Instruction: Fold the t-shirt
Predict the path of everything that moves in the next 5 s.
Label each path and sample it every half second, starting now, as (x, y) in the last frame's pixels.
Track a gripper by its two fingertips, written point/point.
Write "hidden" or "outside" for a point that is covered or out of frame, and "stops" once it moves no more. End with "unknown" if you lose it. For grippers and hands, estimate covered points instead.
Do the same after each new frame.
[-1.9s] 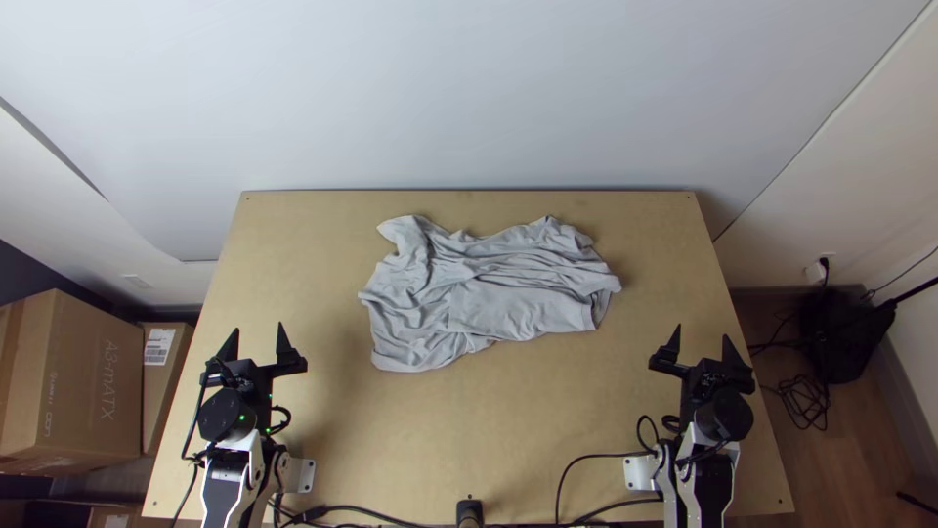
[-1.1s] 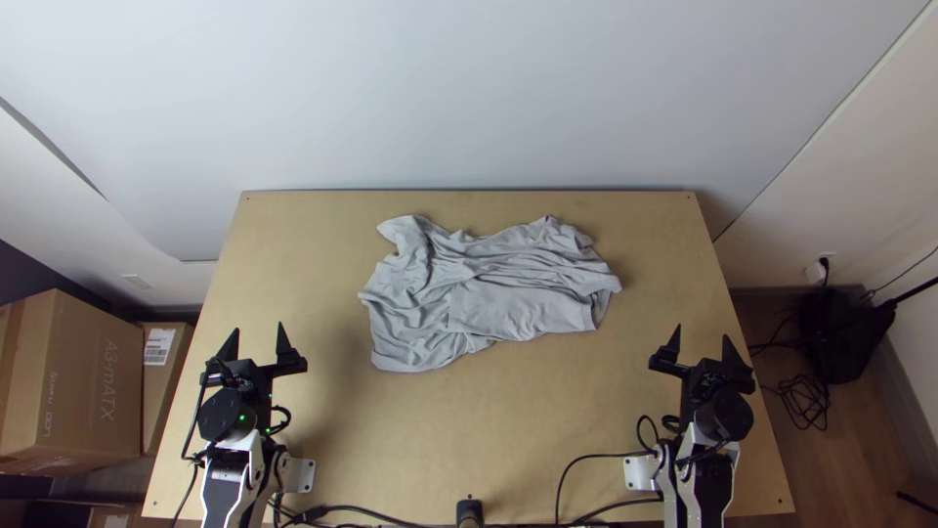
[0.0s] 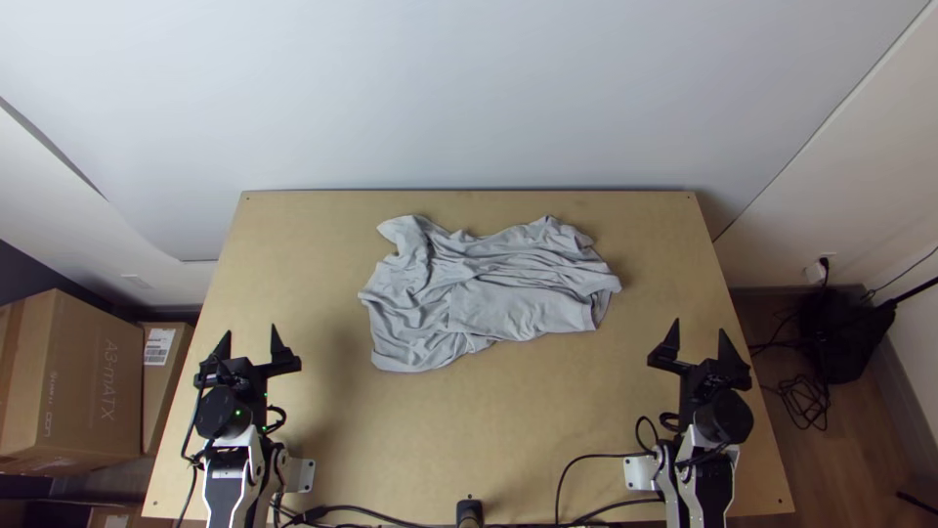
robot's left gripper: (233, 329)/(282, 323) (217, 327)/(268, 319) (154, 280)/(217, 269) (167, 281)/(228, 271) (187, 306)/(244, 297) (186, 314)/(244, 306) (185, 315)/(243, 307) (183, 316)/(241, 308) (190, 321)/(249, 319) (256, 306)/(304, 320) (314, 304)/(353, 317)
robot's right gripper: (676, 317)/(724, 330) (699, 290)/(753, 303) (741, 224)/(805, 239) (667, 256)/(717, 268) (584, 295)/(624, 310) (545, 319)/(581, 338) (527, 329)/(562, 347) (515, 325)/(550, 342) (512, 316)/(547, 330) (540, 263)/(573, 285) (589, 249)/(618, 278)

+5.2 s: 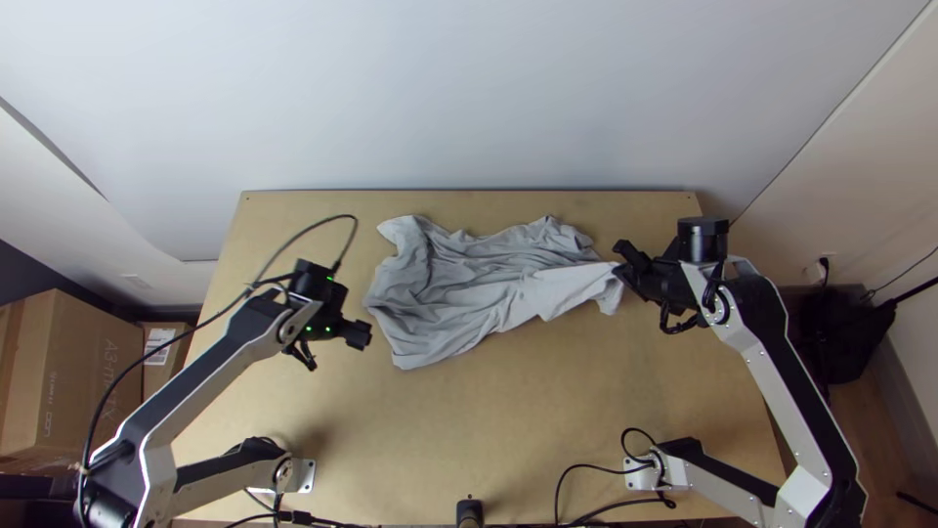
robot's left gripper: (334, 319)/(371, 334) (348, 332)/(384, 345) (353, 304)/(389, 311) (365, 306)/(400, 315) (332, 291)/(370, 295) (268, 223)/(314, 221) (244, 238)/(295, 242) (317, 273)/(356, 282) (342, 253)/(378, 258) (305, 272)/(343, 268) (332, 344)/(368, 338)
robot's right gripper: (600, 252)/(628, 283) (602, 261)/(631, 292) (603, 263)/(631, 293) (602, 264)/(631, 293) (614, 249)/(642, 278) (602, 185)/(641, 202) (597, 181)/(643, 182) (597, 214)/(635, 222) (596, 220)/(632, 229) stops

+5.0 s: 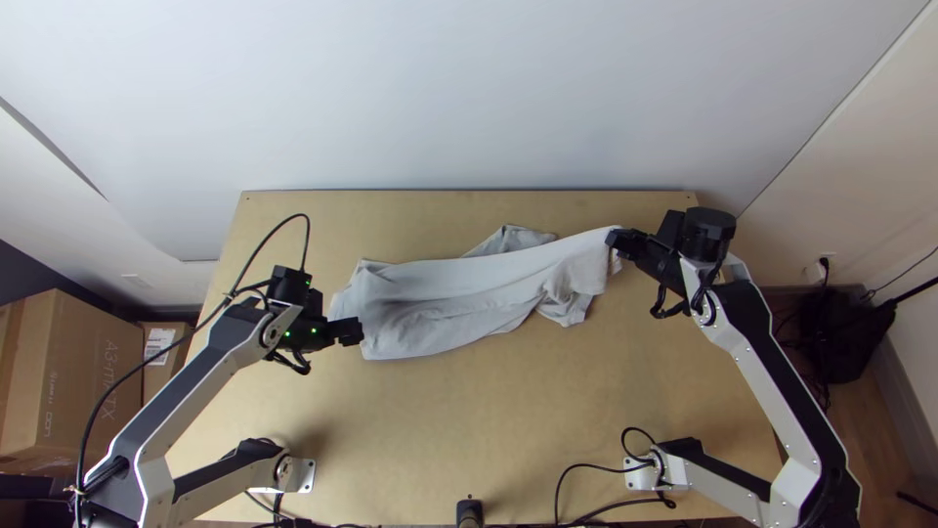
light gray t-shirt: (472, 292) (472, 292) (472, 292) (473, 292) (476, 285) (457, 242) (416, 187) (424, 263) (453, 388) (450, 400) (457, 380)
robot's left gripper: (332, 344)/(368, 338) (343, 346)/(378, 339) (347, 351)/(382, 344) (355, 346)/(389, 341) (305, 298)/(342, 288) (222, 204)/(268, 193) (118, 96)/(118, 96) outside outside (207, 295)/(251, 288) (270, 281)/(304, 275)
robot's right gripper: (597, 221)/(632, 235) (600, 222)/(635, 236) (599, 224)/(634, 239) (600, 225)/(635, 239) (598, 222)/(637, 237) (596, 157)/(641, 169) (603, 82)/(658, 86) (910, 119)/(936, 112) (894, 213)/(924, 184) (581, 266)/(614, 265) (537, 255)/(568, 261)

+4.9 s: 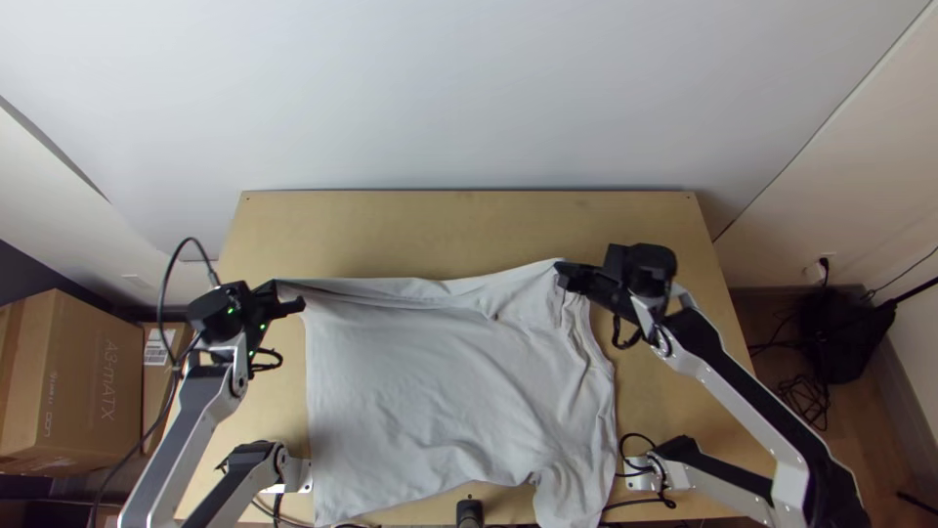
light gray t-shirt: (457, 384) (457, 362) (462, 333) (465, 321) stops
robot's left gripper: (257, 284)/(299, 277) (302, 238)/(302, 238) (298, 200)/(331, 190) (292, 195)/(325, 181) (271, 232)/(310, 222) (266, 281)/(309, 282) (263, 308)/(307, 311) (275, 346)/(317, 354) (275, 406)/(311, 432) (291, 413)/(322, 444) (306, 415)/(335, 446)
robot's right gripper: (540, 258)/(571, 262) (548, 210)/(577, 224) (549, 181)/(575, 198) (599, 168)/(628, 190) (631, 284)/(669, 298) (613, 347)/(649, 361) (604, 361)/(639, 373) (587, 365)/(621, 372) stops

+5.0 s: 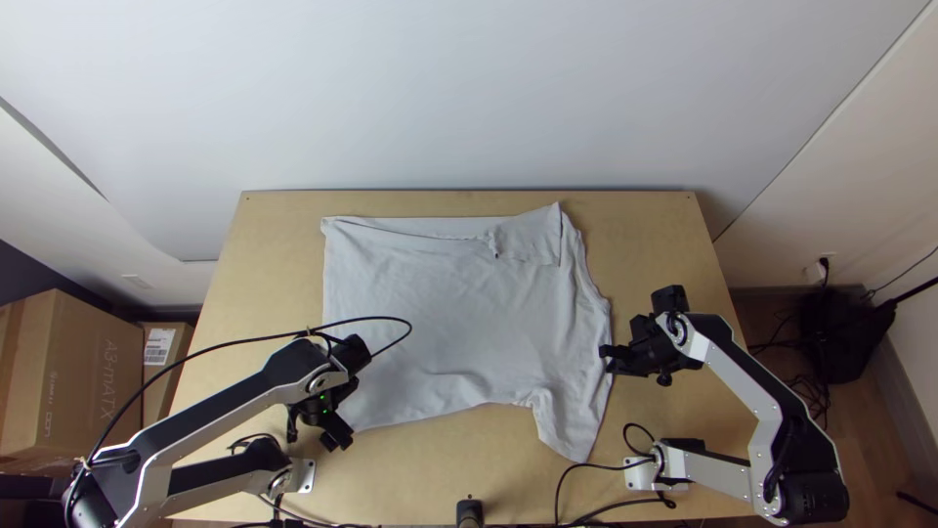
light gray t-shirt: (465, 321) (465, 321) (466, 321) (472, 304) (444, 246) (438, 169) (444, 167) (461, 329) (468, 375) (468, 372) (465, 339)
robot's left gripper: (306, 415)/(335, 446) (315, 419)/(342, 451) (321, 415)/(346, 448) (313, 340)/(347, 363) (279, 230)/(279, 230) (213, 100)/(213, 100) outside (41, 213)/(41, 213) (290, 280)/(326, 283) (316, 261)/(346, 260) (337, 223)/(337, 223)
robot's right gripper: (591, 365)/(625, 373) (592, 364)/(626, 372) (598, 360)/(632, 368) (608, 327)/(643, 331) (616, 205)/(659, 205) (639, 81)/(690, 81) (846, 78)/(916, 71) (847, 156)/(915, 140) (592, 256)/(630, 254) (572, 236)/(606, 238) (568, 209)/(599, 212)

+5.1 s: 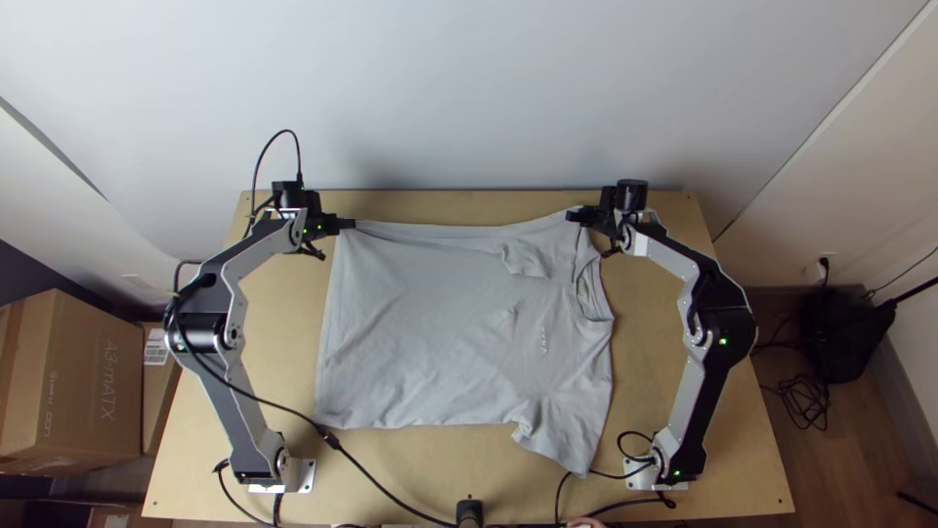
robot's left gripper: (326, 220)/(353, 218) (342, 216)/(342, 216) (333, 220)/(333, 220) (313, 240)/(339, 234) (324, 264)/(328, 263) (308, 285)/(340, 279) (276, 285)/(312, 280) (268, 297)/(306, 294) (270, 308)/(308, 305) (277, 370)/(310, 397) (292, 393)/(314, 426)
robot's right gripper: (568, 205)/(598, 209) (568, 197)/(598, 203) (572, 206)/(603, 213) (579, 215)/(612, 222) (582, 242)/(615, 249) (578, 274)/(612, 280) (595, 306)/(631, 317) (594, 388)/(632, 400) (587, 388)/(624, 399) (574, 388)/(611, 395) (574, 386)/(610, 392)

